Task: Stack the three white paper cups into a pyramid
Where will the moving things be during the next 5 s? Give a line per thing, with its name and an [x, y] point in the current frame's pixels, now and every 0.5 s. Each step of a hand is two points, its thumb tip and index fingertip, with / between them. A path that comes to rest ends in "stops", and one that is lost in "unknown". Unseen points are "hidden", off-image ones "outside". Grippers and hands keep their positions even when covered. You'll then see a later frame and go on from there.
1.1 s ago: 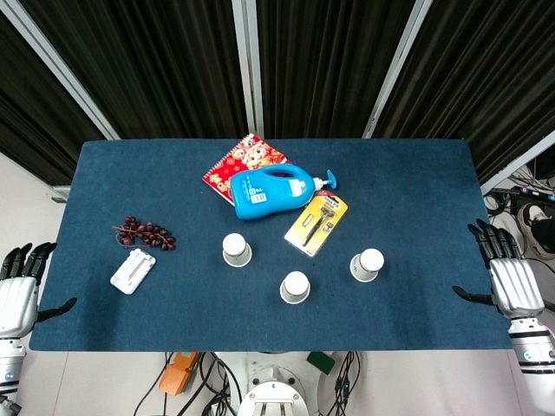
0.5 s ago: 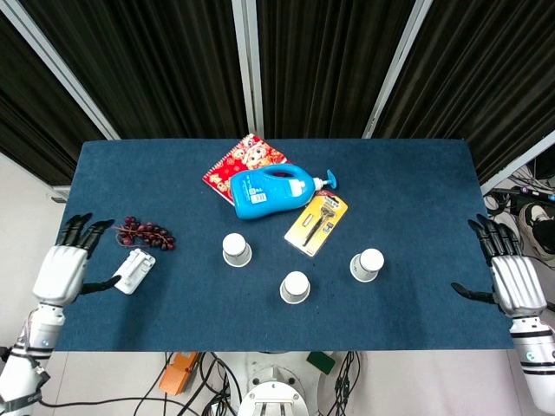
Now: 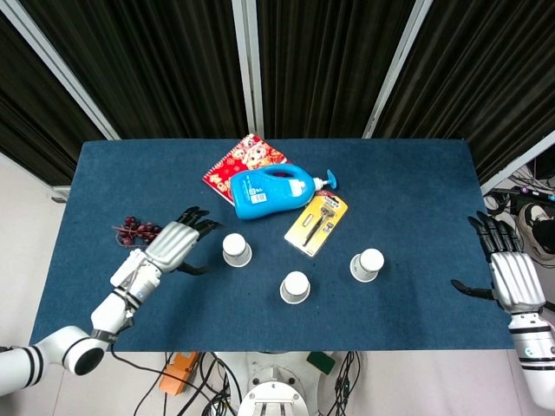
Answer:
white paper cup: [236, 250] [236, 250] [239, 251] [234, 269] [252, 279] [263, 283] [266, 287] stops
white paper cup: [367, 265] [367, 265] [367, 265] [367, 265] [367, 265] [367, 265] [367, 265] [367, 265] [366, 265] [357, 262] [318, 259]
left robot hand: [208, 269]/[222, 226] [227, 264]/[240, 226] [238, 259]/[244, 231] [235, 277]/[238, 248] [254, 288]/[258, 257] [265, 293]/[270, 262] [265, 298]/[276, 259] [228, 286]/[234, 241] [177, 269]/[171, 222] [157, 270]/[145, 226] [133, 274]/[118, 230]
right robot hand: [451, 281]/[468, 218] [453, 281]/[470, 218] [454, 281]/[473, 218] [450, 281]/[468, 218] [454, 282]/[472, 219] [456, 283]/[476, 220] [450, 284]/[466, 222] [417, 281]/[418, 229] [378, 275]/[364, 239] [365, 270]/[353, 244] [329, 269]/[312, 242]

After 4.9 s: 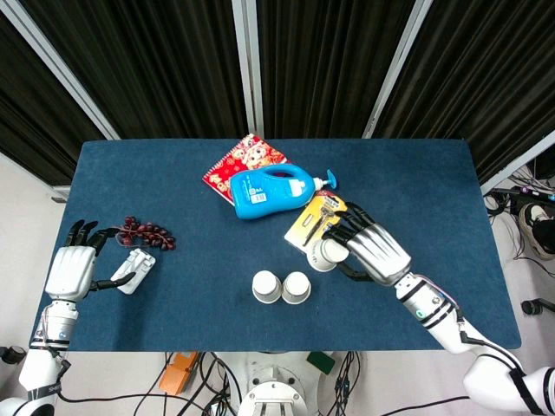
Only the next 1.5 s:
white paper cup: [327, 254] [281, 278] stops
left robot hand: [134, 274]/[120, 230] [128, 276]/[112, 233] [126, 276]/[109, 233] [119, 270]/[100, 228]
right robot hand: [338, 264]/[323, 237] [291, 287]/[270, 262] [284, 289]/[259, 263] [303, 275]/[271, 237]

